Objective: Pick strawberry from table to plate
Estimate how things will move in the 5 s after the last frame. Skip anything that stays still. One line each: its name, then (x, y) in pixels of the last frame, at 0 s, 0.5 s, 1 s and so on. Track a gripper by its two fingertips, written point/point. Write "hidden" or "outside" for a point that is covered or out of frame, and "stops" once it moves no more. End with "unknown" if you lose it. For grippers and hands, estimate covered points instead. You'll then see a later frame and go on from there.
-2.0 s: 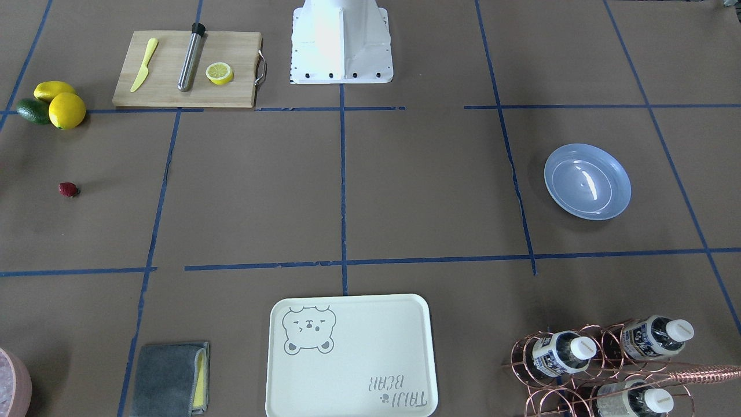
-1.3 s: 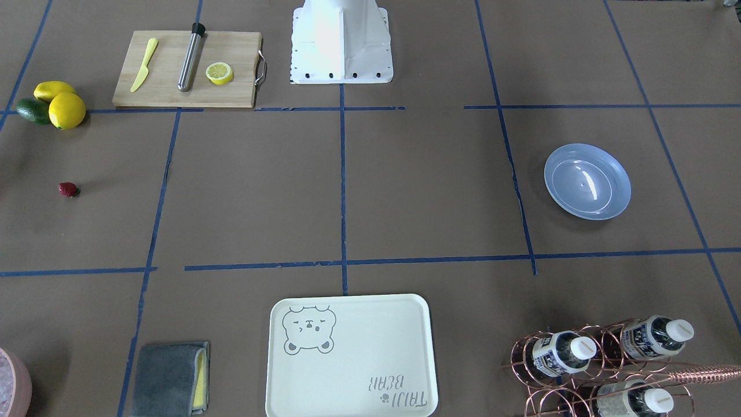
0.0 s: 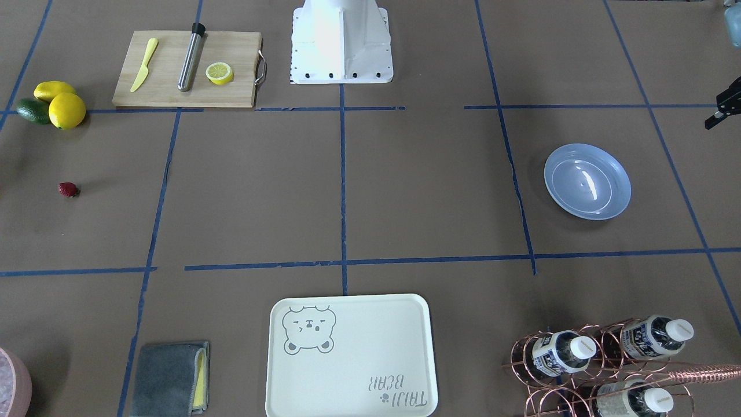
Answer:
light blue plate: (587, 182) (587, 182) (587, 182) (587, 182) (587, 182) (580, 183) (569, 184) (531, 188) (470, 190) (402, 184) (340, 179)
robot's left gripper: outside/(709, 127) (696, 173)/(660, 153) (671, 194)/(636, 176) (656, 202)/(622, 185) (641, 203)/(609, 186) (631, 202)/(612, 192) (614, 197)/(612, 196) (593, 196)/(591, 195) (487, 186)/(485, 185) (398, 169)/(396, 169) (382, 175)/(381, 175)

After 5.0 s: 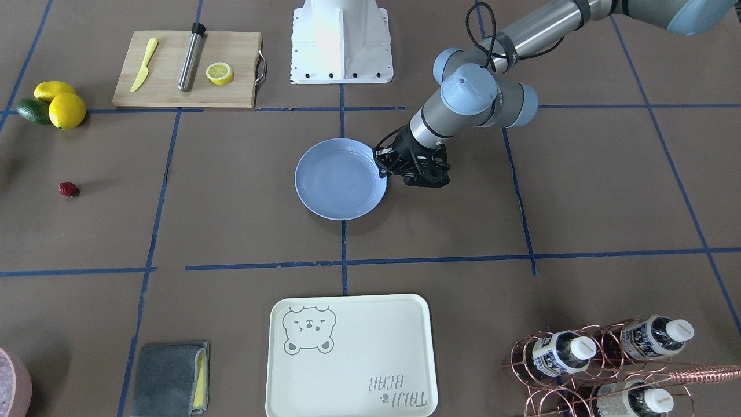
small red strawberry: (68, 189) (68, 189) (68, 189) (68, 189) (68, 189) (68, 189) (68, 189) (66, 189) (83, 187) (122, 183) (207, 175)
robot's left gripper: (382, 175)/(381, 175) (382, 176)/(381, 176) (388, 174)/(372, 172) (424, 168)/(404, 163) (505, 176)/(483, 168) (541, 173)/(516, 164) (542, 173)/(517, 163) (543, 173)/(517, 163) (544, 173)/(517, 163) (582, 173)/(554, 162) (660, 170)/(629, 156)
robot's right gripper: outside outside outside (17, 166)/outside (74, 179)/(33, 186) (80, 184)/(39, 190) (81, 187)/(45, 192) (77, 190)/(56, 194) (80, 192)/(66, 194) (132, 187)/(118, 189) (228, 177)/(216, 179)

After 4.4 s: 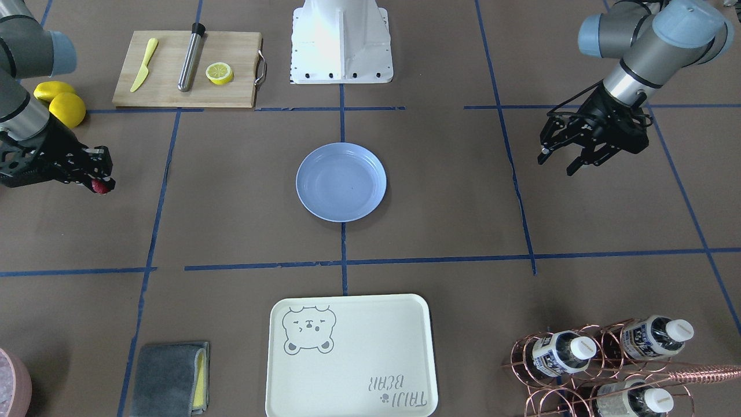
small red strawberry: (101, 185) (185, 177) (270, 169) (325, 166) (331, 174) (337, 182) stops
robot's left gripper: (566, 173)/(539, 163) (638, 171)/(608, 159) (726, 160)/(679, 143) outside/(694, 138) outside/(695, 138) outside/(695, 138) outside/(695, 139) outside/(695, 139) outside/(696, 138) outside/(703, 138) outside/(727, 132)
robot's right gripper: (110, 188)/(96, 191) (203, 180)/(190, 182) (297, 163)/(284, 164) (343, 175)/(331, 174) (347, 185)/(335, 183) (345, 188)/(333, 186) (344, 188)/(331, 186) (347, 187)/(329, 184) (357, 181)/(323, 175) (310, 162)/(271, 159) (201, 171)/(157, 173)

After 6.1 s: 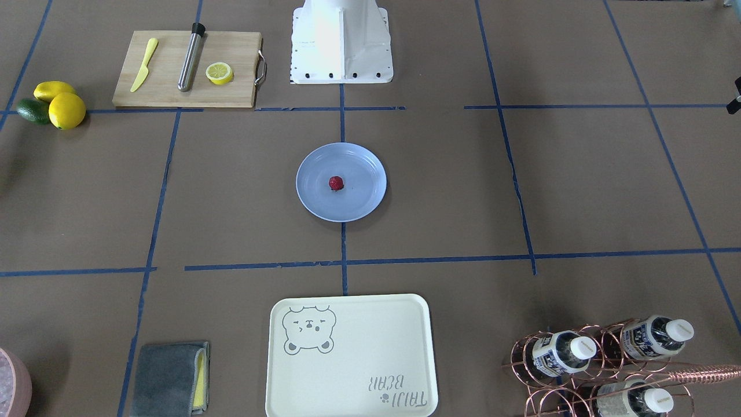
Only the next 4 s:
robot's left gripper: outside/(730, 112) outside outside outside outside outside stops

